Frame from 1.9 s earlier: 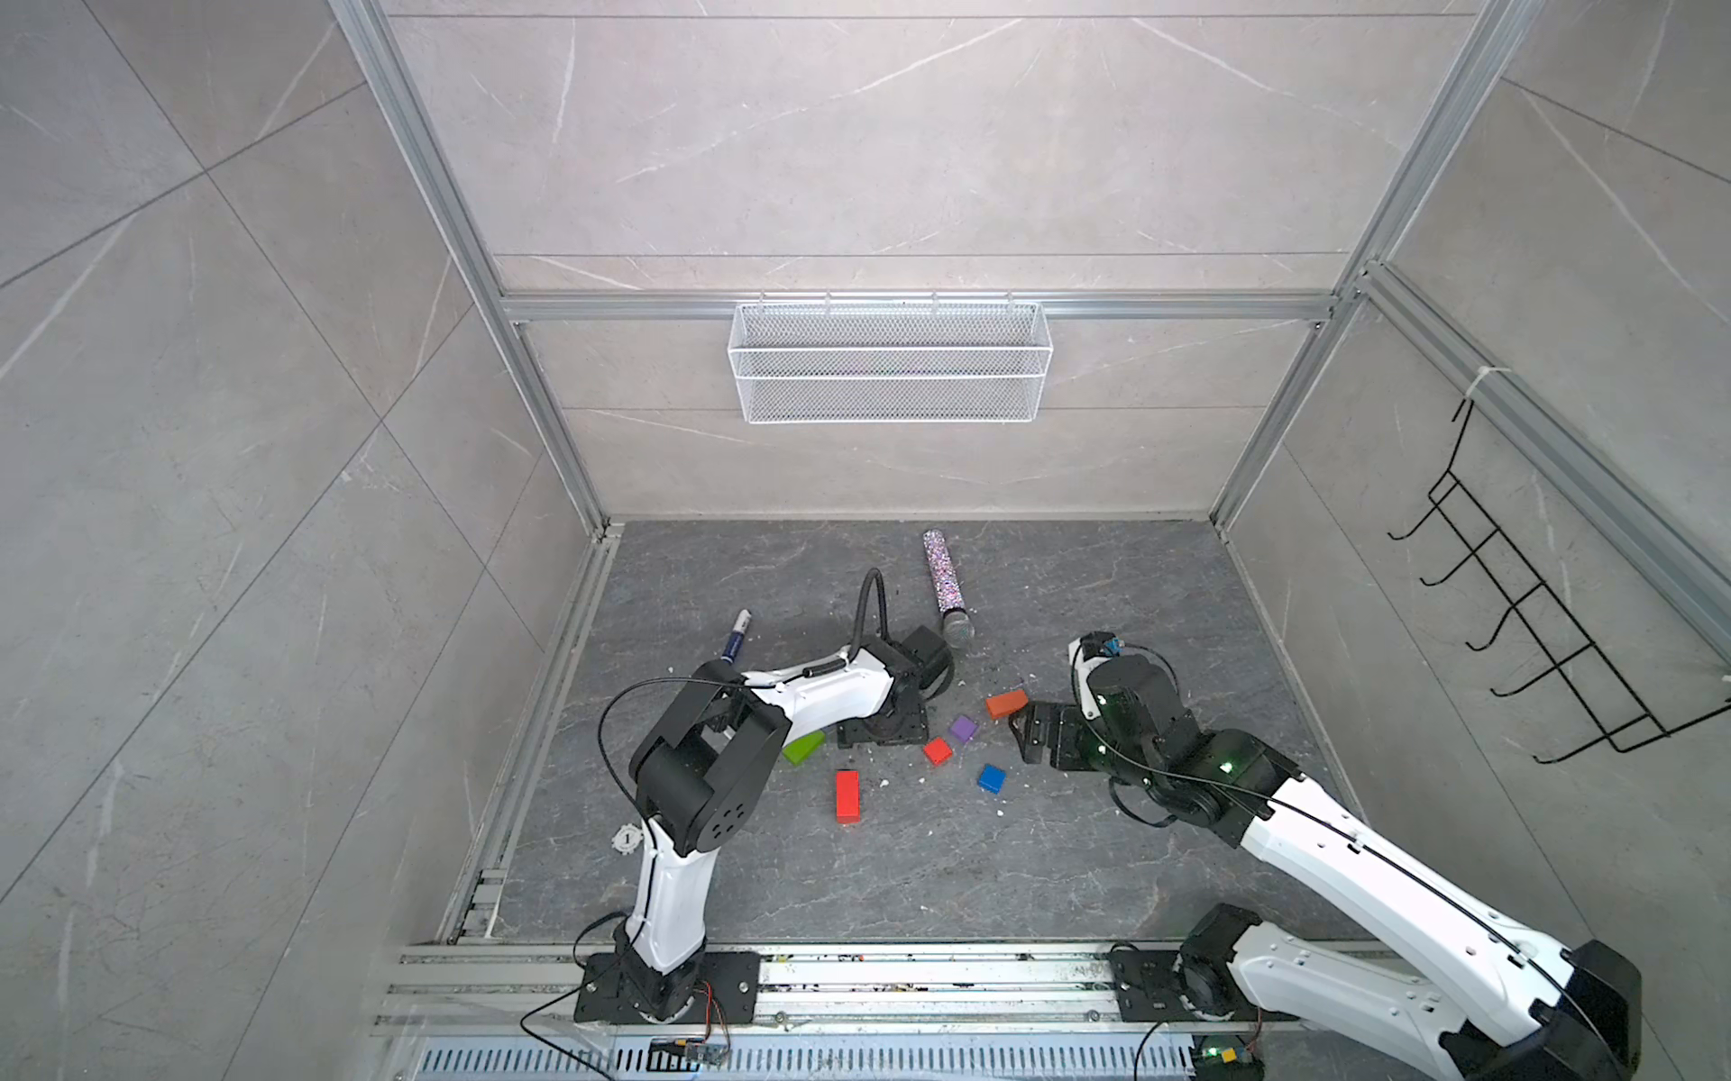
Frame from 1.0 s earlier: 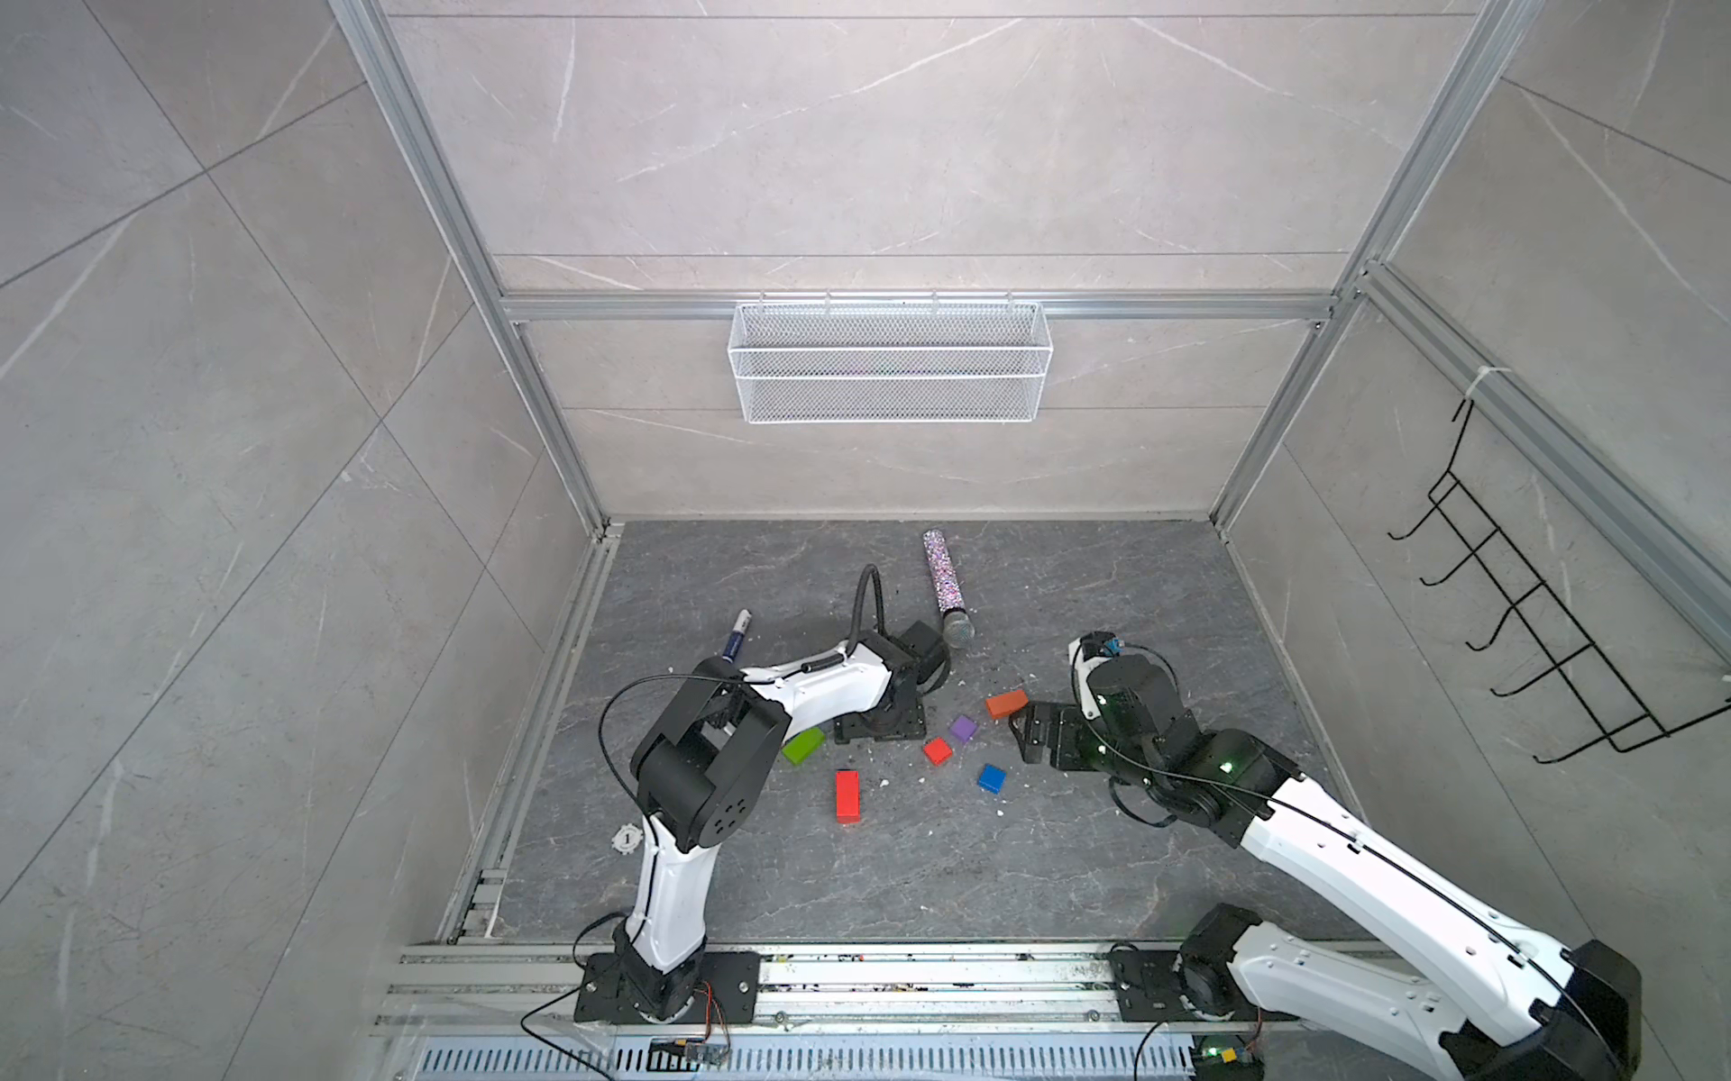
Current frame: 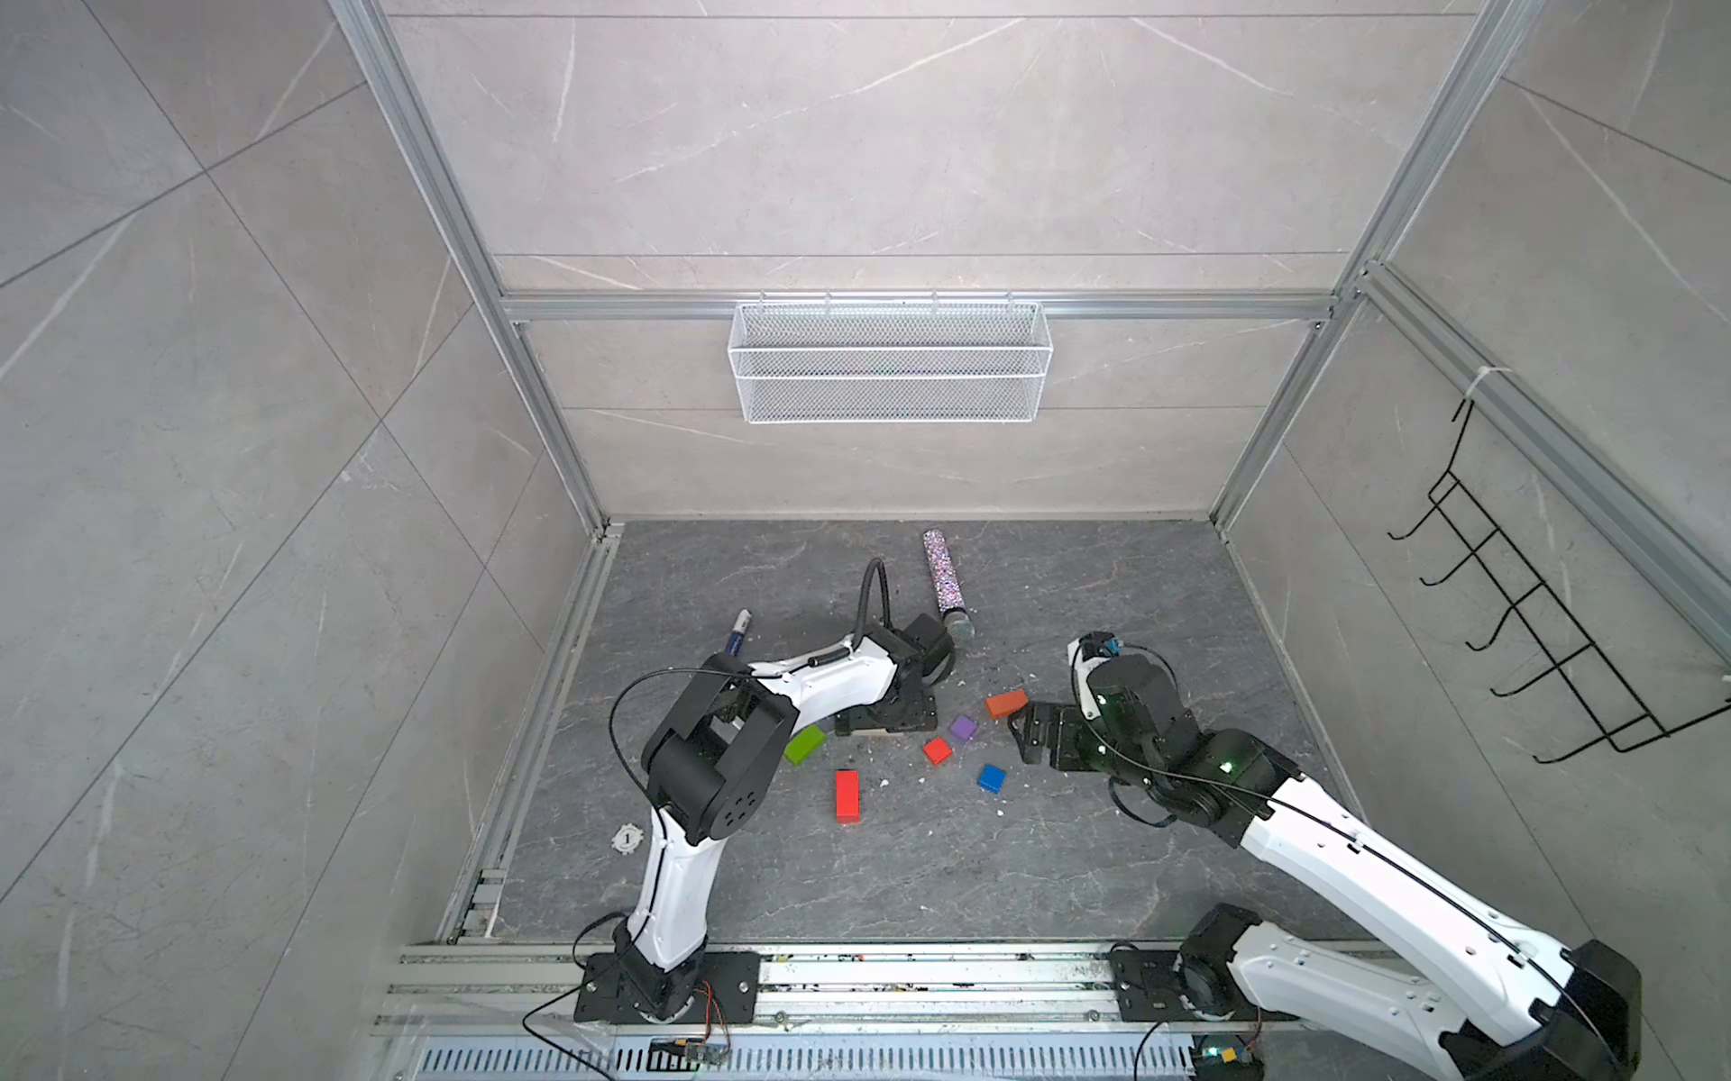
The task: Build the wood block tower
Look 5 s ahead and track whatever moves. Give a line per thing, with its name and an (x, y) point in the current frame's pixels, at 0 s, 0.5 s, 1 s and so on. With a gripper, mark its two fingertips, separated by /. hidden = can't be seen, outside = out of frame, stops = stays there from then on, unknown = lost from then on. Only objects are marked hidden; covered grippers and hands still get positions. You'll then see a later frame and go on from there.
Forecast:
left gripper: (847, 724)/(914, 722) (846, 724)/(914, 722) (844, 724)/(914, 722) (843, 724)/(915, 722) (855, 706)/(921, 710) (826, 717)/(891, 720) (787, 735)/(852, 735) (780, 739)/(844, 742) (775, 747)/(834, 747) (782, 752)/(823, 752) (787, 754)/(820, 754)
right gripper: (1014, 719)/(1028, 757) (1013, 719)/(1027, 757) (1010, 719)/(1026, 759) (1006, 718)/(1022, 757) (1004, 717)/(1022, 757) (995, 716)/(1014, 754) (984, 716)/(1003, 751) stops

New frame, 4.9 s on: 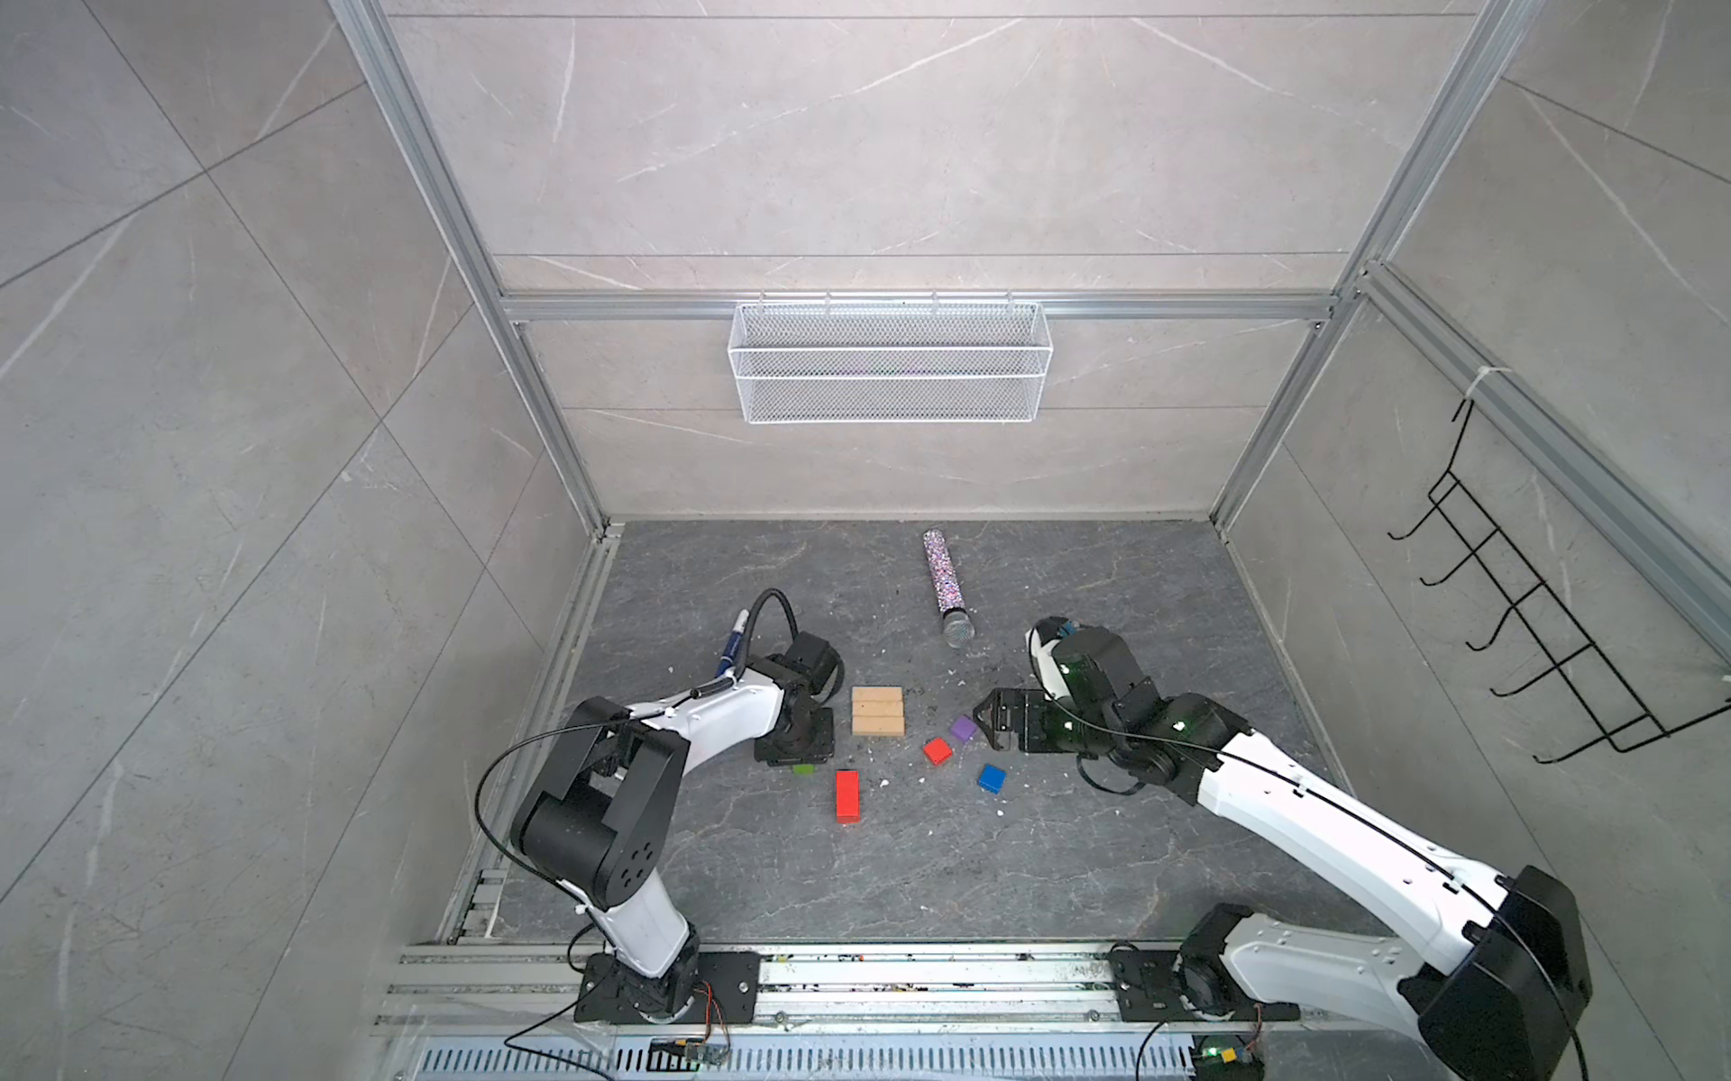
green rectangular block: (803, 751) (805, 750) (809, 743) (833, 719) (863, 703) stops
left gripper: (787, 754)/(819, 754) (789, 752)/(821, 752) (792, 746)/(825, 746) (817, 722)/(849, 722) (847, 705)/(876, 703) (850, 705)/(880, 703) (854, 705)/(883, 704) (855, 705)/(884, 705) (855, 705)/(884, 705) (853, 705)/(884, 705) (830, 708)/(875, 705)

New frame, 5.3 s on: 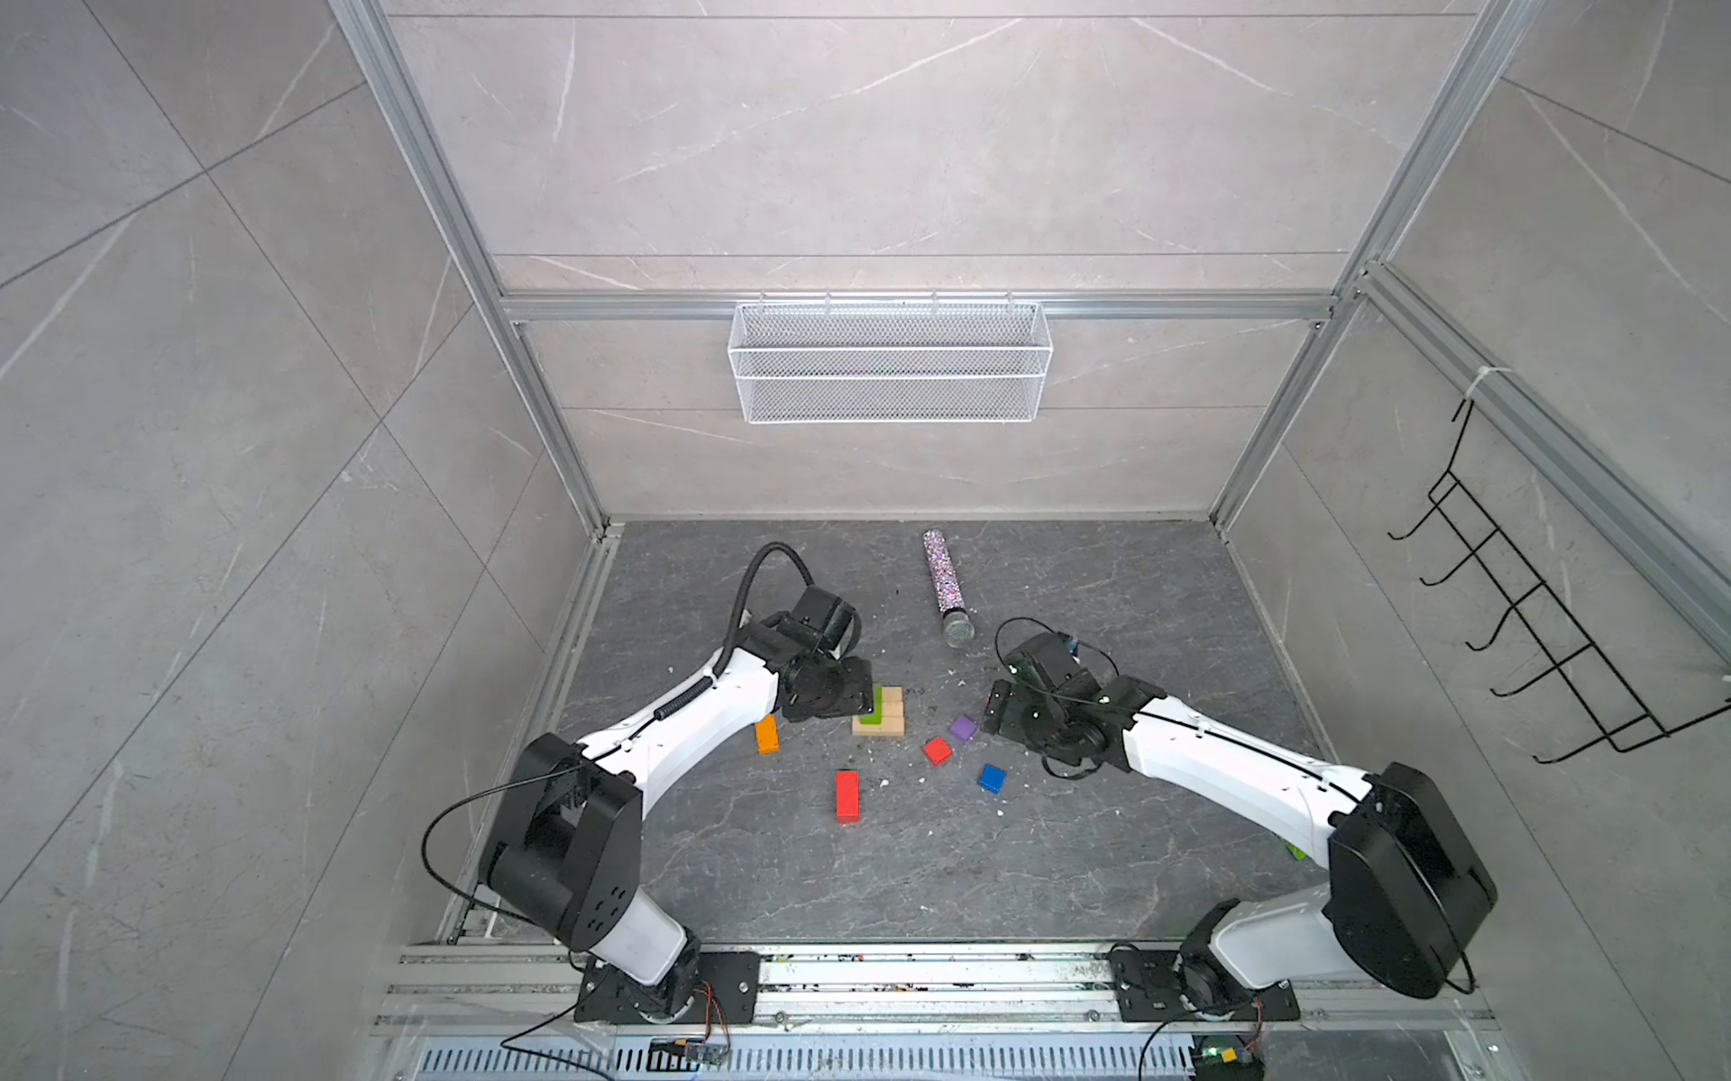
left gripper: (814, 711)/(868, 705) (784, 743)/(841, 738) (773, 754)/(834, 747) (771, 757)/(833, 749) (770, 757)/(832, 749) (768, 757)/(830, 749) (774, 752)/(835, 744) stops
right gripper: (995, 686)/(987, 730) (984, 692)/(1030, 746) (989, 681)/(1028, 735) (985, 675)/(1022, 725) (983, 679)/(1022, 720) (984, 689)/(1025, 716) (986, 703)/(1031, 718) (986, 710)/(1036, 719) (989, 709)/(1034, 717) stops

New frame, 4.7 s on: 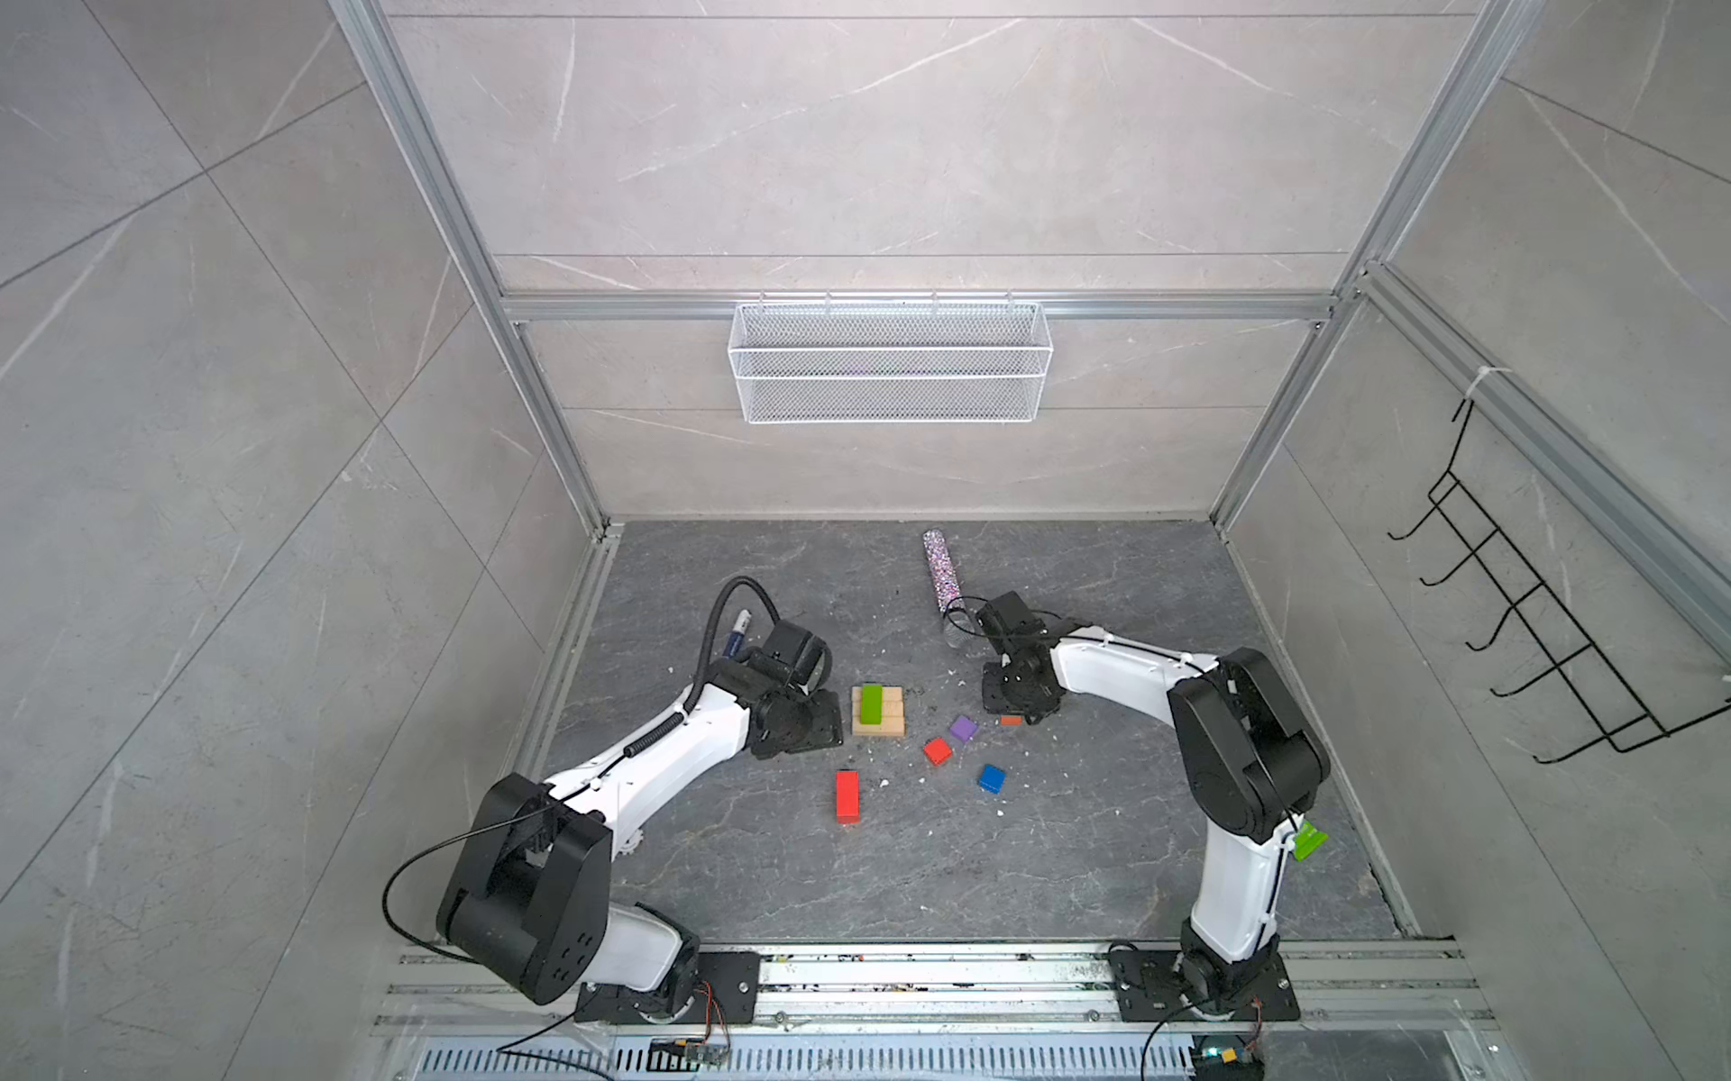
red-orange rectangular block: (1012, 708) (1005, 706) (958, 703) (932, 701) (906, 700) (894, 702) stops
right gripper: (995, 708)/(1028, 713) (989, 704)/(1021, 709) (944, 700)/(974, 705) (921, 696)/(948, 705) (897, 693)/(922, 705) (884, 694)/(910, 705) stops

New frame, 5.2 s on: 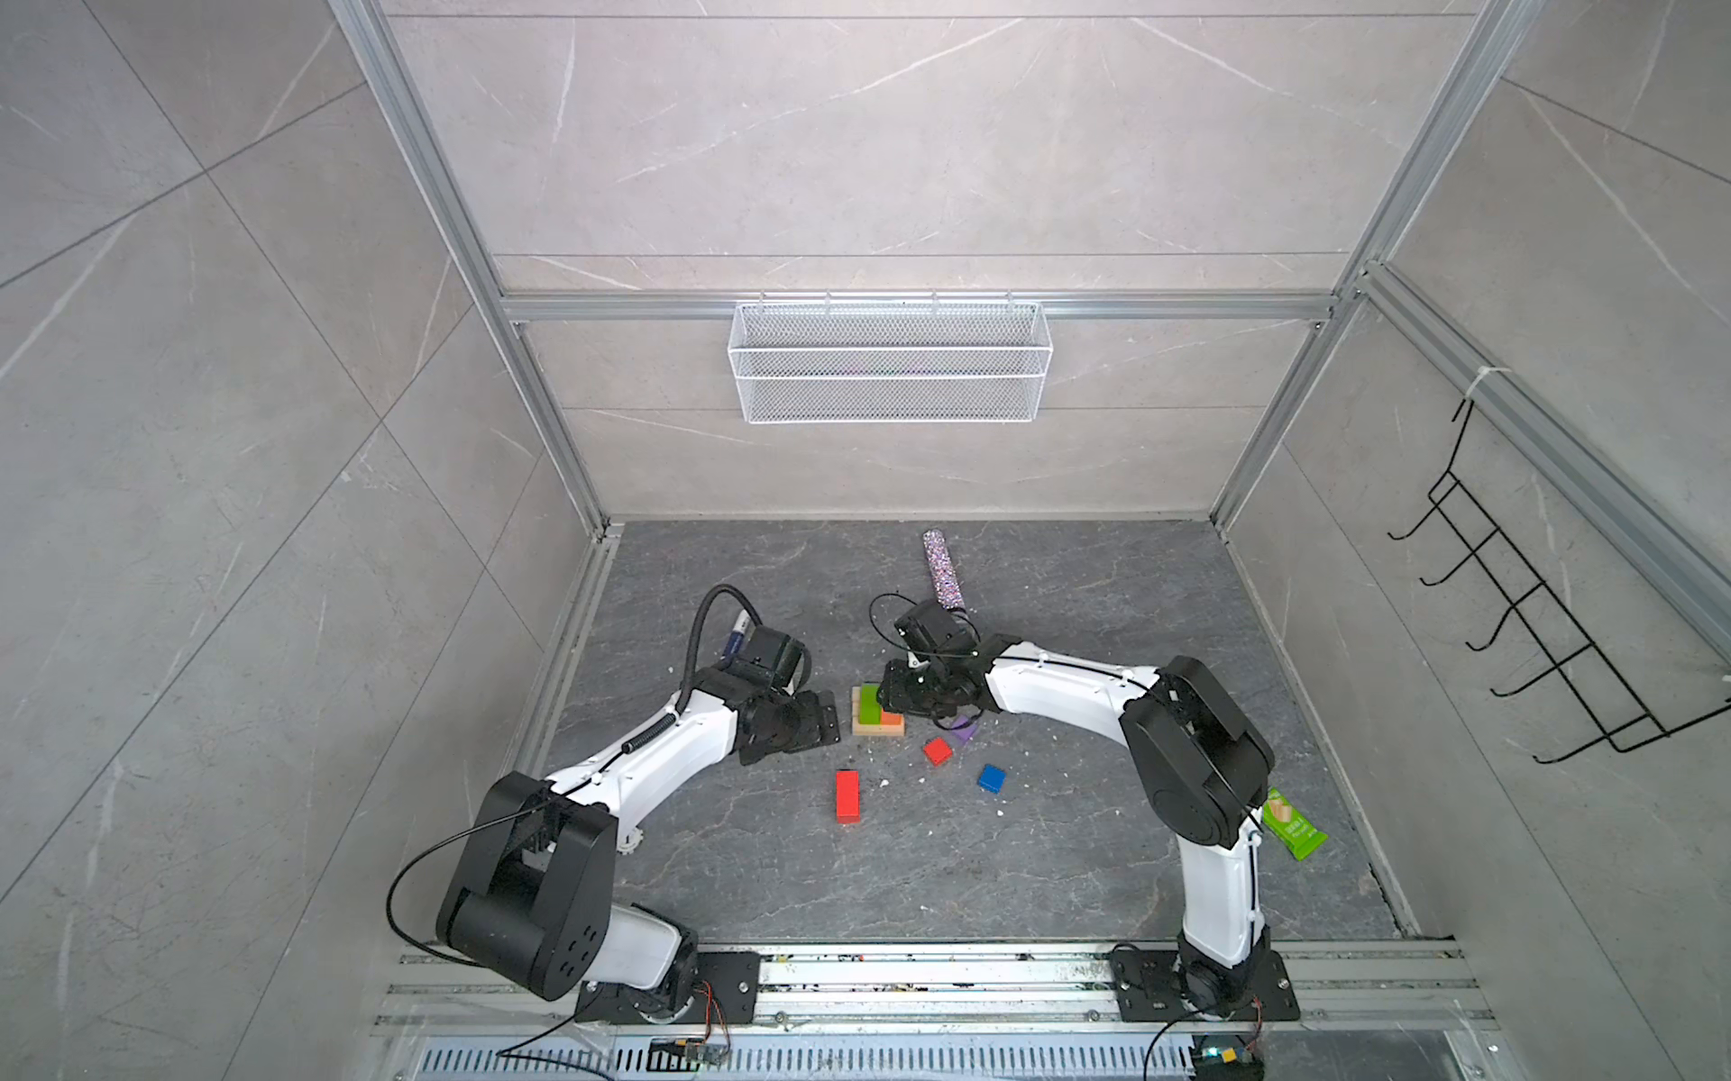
left gripper: (768, 751)/(833, 735) (768, 751)/(833, 735) (766, 765)/(831, 746) (764, 778)/(829, 758) (781, 816)/(848, 790) (804, 838)/(874, 809) (830, 840)/(901, 814) (819, 840)/(891, 822) (795, 826)/(868, 821) (801, 814)/(874, 810) (814, 818)/(887, 804)
right gripper: (876, 697)/(912, 708) (874, 692)/(909, 703) (884, 686)/(910, 705) (894, 681)/(911, 707) (914, 684)/(928, 716) (924, 684)/(937, 719) (929, 680)/(940, 717) stops

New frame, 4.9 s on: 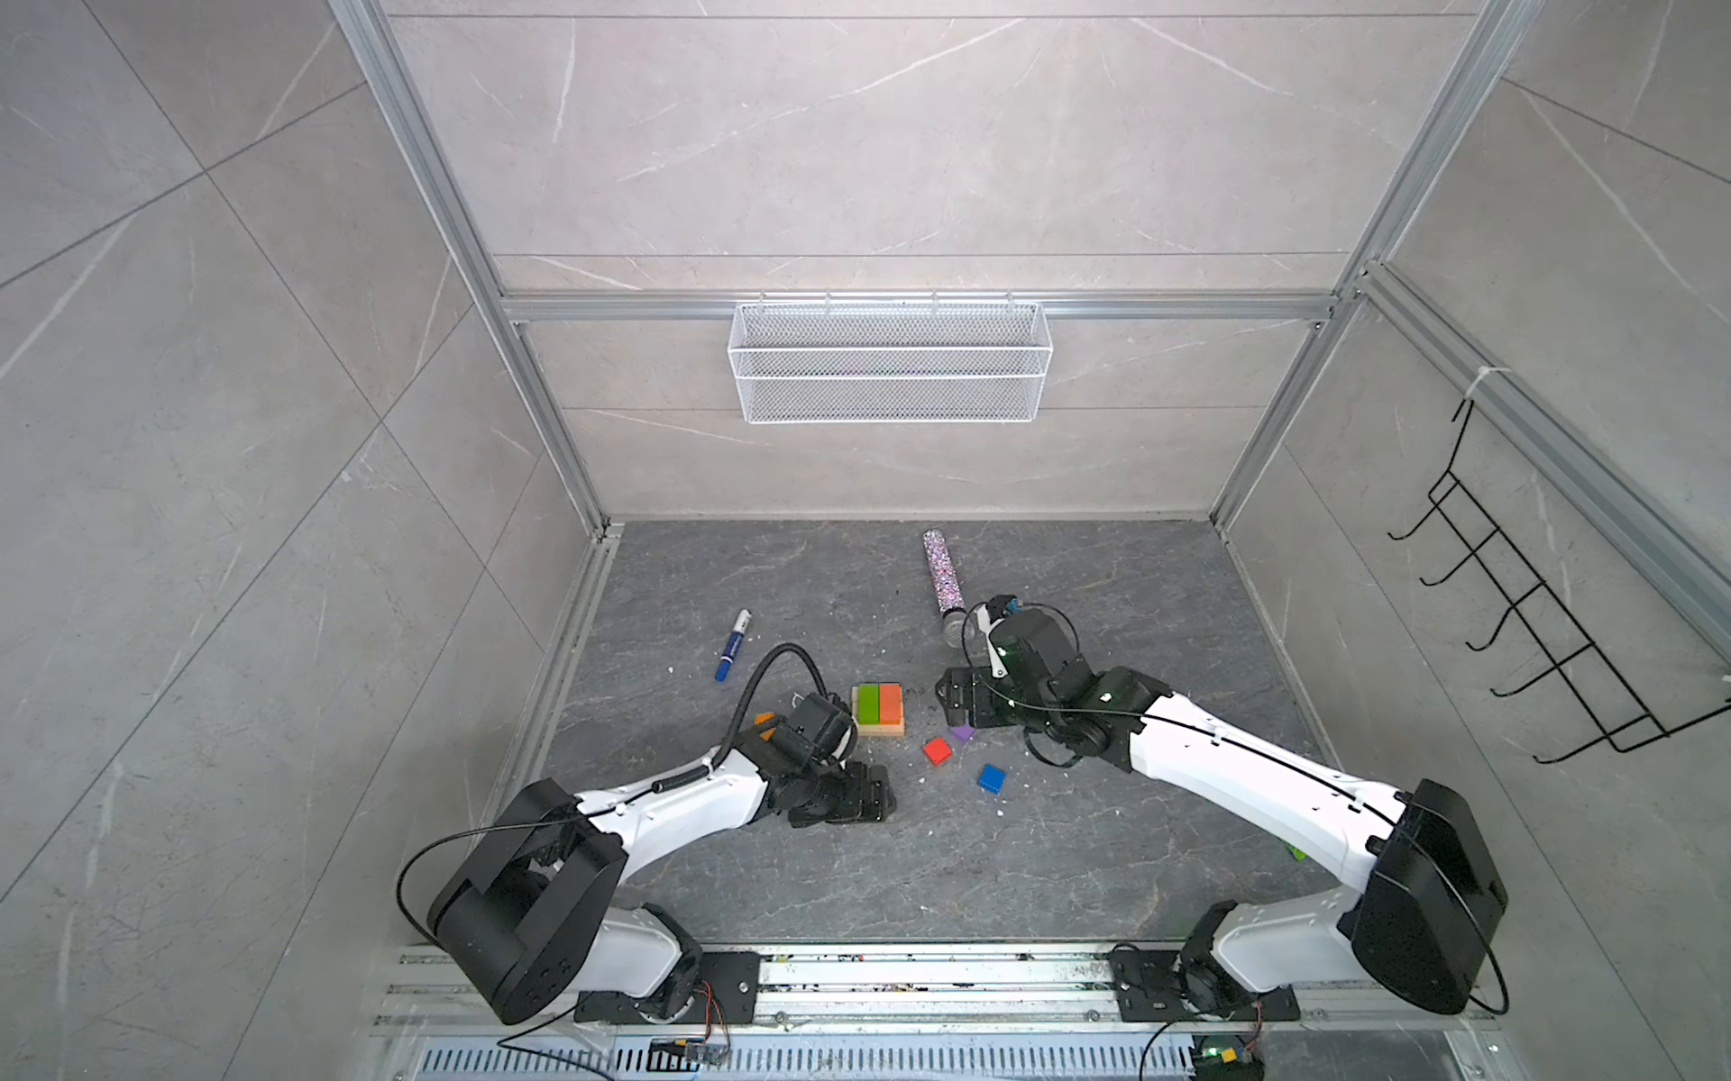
left gripper: (811, 816)/(884, 805) (823, 823)/(896, 799) (838, 826)/(907, 797) (852, 820)/(922, 793) (866, 810)/(936, 788) (852, 792)/(925, 784) (824, 774)/(892, 774) (828, 776)/(893, 776) stops
right gripper: (939, 684)/(949, 722) (939, 686)/(949, 724) (939, 686)/(951, 724) (941, 686)/(954, 726) (946, 686)/(959, 727) (955, 684)/(968, 724) (965, 707)/(983, 745) (951, 708)/(976, 748) stops

